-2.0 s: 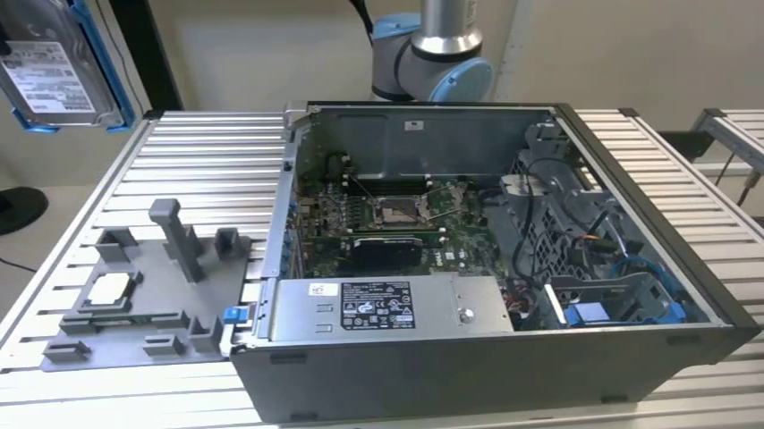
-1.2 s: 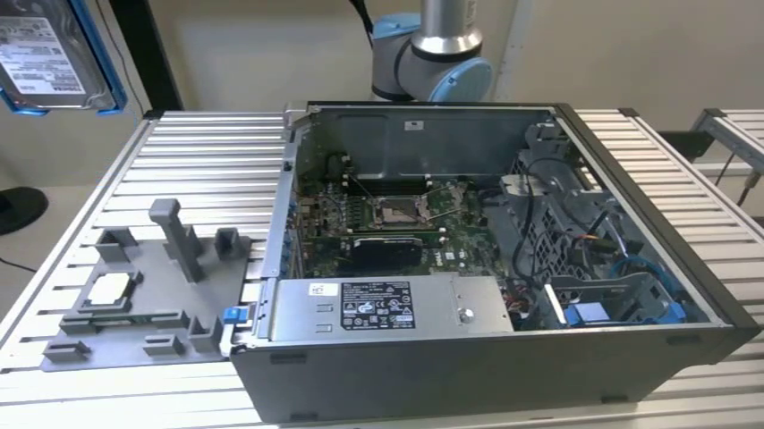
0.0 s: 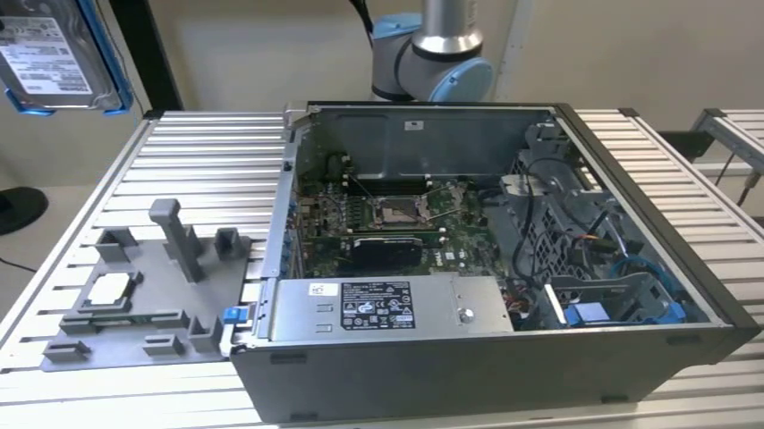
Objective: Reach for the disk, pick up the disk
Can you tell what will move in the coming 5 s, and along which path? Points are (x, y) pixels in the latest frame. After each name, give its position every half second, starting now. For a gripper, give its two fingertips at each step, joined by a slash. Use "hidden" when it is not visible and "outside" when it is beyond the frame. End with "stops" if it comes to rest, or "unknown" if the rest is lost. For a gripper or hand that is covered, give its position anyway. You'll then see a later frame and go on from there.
hard disk in blue caddy: (31, 24) (54, 24) (76, 24) (93, 24) (111, 24) (129, 24) (151, 24) (166, 24) (189, 24) (212, 24) (236, 24)
black robot gripper: (0, 31)/(5, 20) (19, 30)/(26, 20) (38, 30)/(48, 19) (56, 30)/(66, 19) (75, 30)/(84, 19) (94, 30)/(103, 19) (116, 30)/(124, 19) (131, 30)/(138, 19) (156, 30)/(162, 19) (180, 30)/(186, 19) (205, 30)/(210, 19)

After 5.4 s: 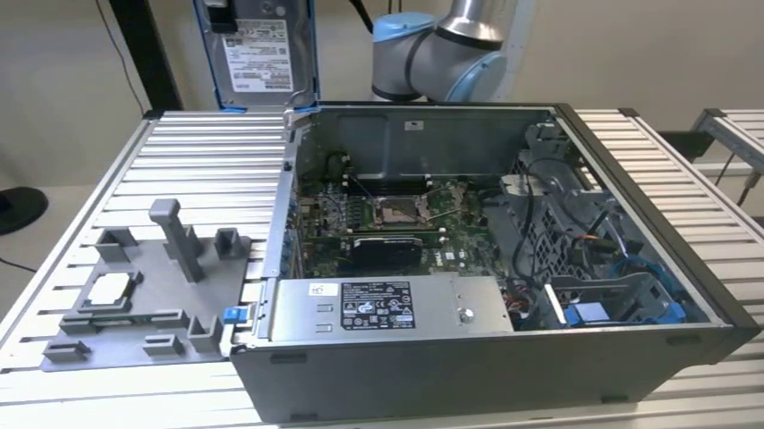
hard disk in blue caddy: (254, 24) (277, 24) (302, 24) (325, 24) (329, 24) (335, 24) (353, 24) (370, 24) (385, 24) (403, 24) (419, 24)
black robot gripper: (224, 30)/(229, 19) (250, 30)/(253, 19) (273, 30)/(276, 19) (297, 30)/(300, 19) (302, 30)/(304, 19) (309, 30)/(311, 19) (326, 30)/(328, 19) (342, 31)/(343, 20) (358, 31)/(359, 20) (376, 32)/(376, 21) (393, 32)/(393, 21)

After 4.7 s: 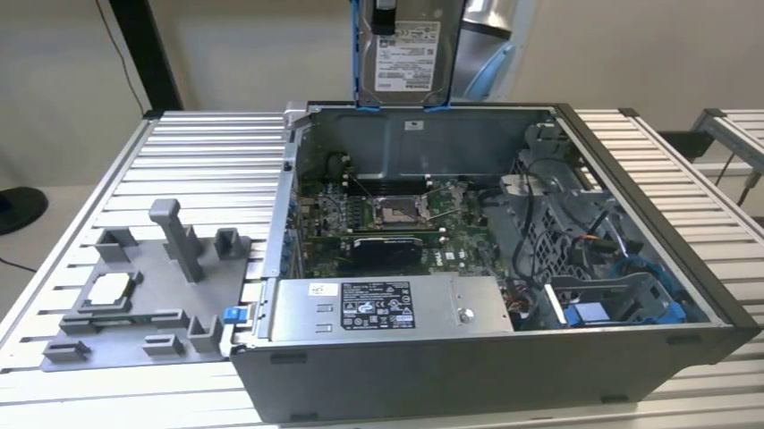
hard disk in blue caddy: (409, 24) (425, 24) (441, 24) (454, 24) (466, 24) (475, 24) (482, 24) (488, 24) (494, 24) (503, 24) (517, 24)
black robot gripper: (383, 32)/(383, 21) (399, 32)/(399, 21) (416, 32)/(415, 21) (430, 33)/(428, 22) (442, 33)/(439, 23) (451, 33)/(449, 23) (460, 33)/(457, 23) (466, 33)/(463, 23) (472, 33)/(469, 23) (480, 33)/(476, 23) (496, 35)/(492, 24)

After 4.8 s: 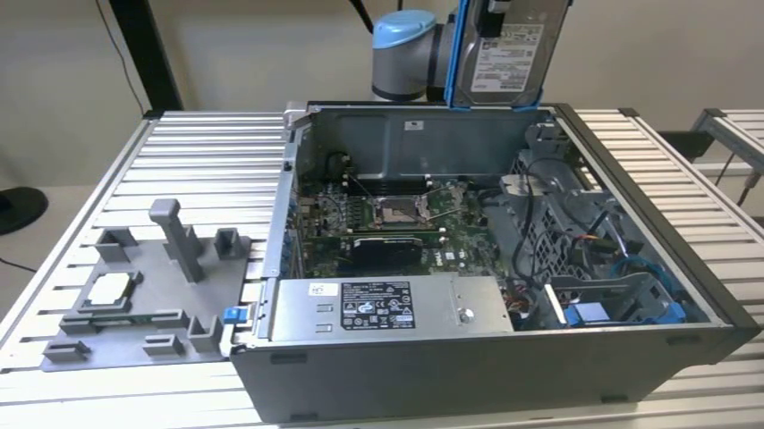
hard disk in blue caddy: (511, 24) (526, 24) (539, 24) (549, 25) (560, 26) (570, 27) (579, 29) (586, 35) (592, 40) (598, 45) (606, 53)
black robot gripper: (489, 35)/(486, 24) (505, 35)/(501, 24) (519, 35)/(515, 24) (529, 36)/(525, 25) (540, 37)/(535, 26) (550, 38)/(545, 27) (559, 41)/(554, 30) (565, 46)/(559, 35) (571, 52)/(565, 41) (577, 58)/(571, 46) (584, 65)/(578, 53)

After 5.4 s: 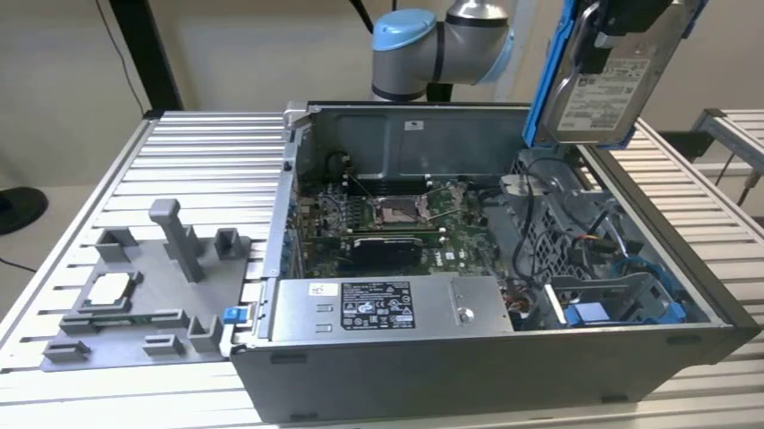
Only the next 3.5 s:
hard disk in blue caddy: (612, 60) (623, 69) (633, 77) (643, 86) (653, 95) (665, 106) (677, 118) (689, 129)
black robot gripper: (590, 70)/(584, 58) (599, 79)/(593, 67) (609, 88)/(602, 76) (617, 97)/(610, 84) (627, 106)/(620, 93) (640, 118)/(631, 104) (653, 130)/(643, 115) (666, 142)/(655, 127)

